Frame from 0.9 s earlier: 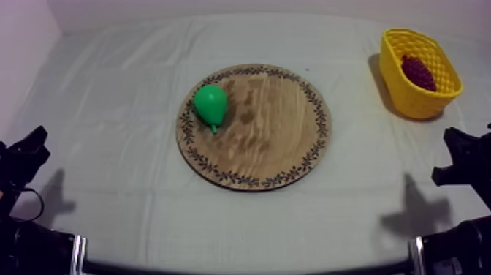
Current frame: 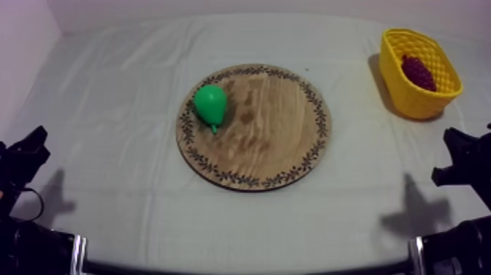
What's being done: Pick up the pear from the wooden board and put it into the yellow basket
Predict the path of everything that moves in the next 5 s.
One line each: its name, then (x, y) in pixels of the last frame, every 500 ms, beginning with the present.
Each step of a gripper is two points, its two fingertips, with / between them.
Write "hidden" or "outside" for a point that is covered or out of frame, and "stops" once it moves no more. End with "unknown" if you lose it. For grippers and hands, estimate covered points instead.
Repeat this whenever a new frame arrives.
robot's right gripper: (450, 136)/(451, 135) (450, 135)/(451, 135) (451, 131)/(451, 131) (460, 74)/(461, 73) outside outside outside (208, 43)/(209, 42) (217, 66)/(219, 65) (195, 80)/(241, 62) (189, 86)/(241, 68)

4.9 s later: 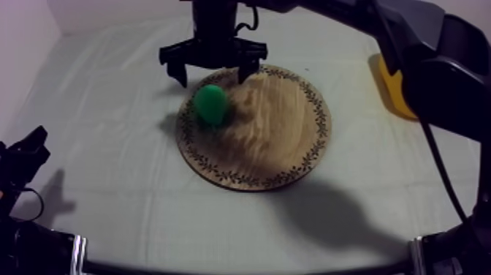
green pear: (210, 106) (210, 106) (210, 106) (213, 103) (257, 41) hidden (438, 51) (425, 66) (415, 78) stops
robot's right gripper: (191, 83)/(243, 65) (192, 91)/(241, 76) (191, 106)/(237, 89) (202, 102)/(233, 90) (234, 47)/(267, 37) outside (417, 17)/(444, 13) (413, 63)/(440, 61) (408, 55)/(446, 52) (427, 34)/(461, 30) (438, 103)/(460, 93)

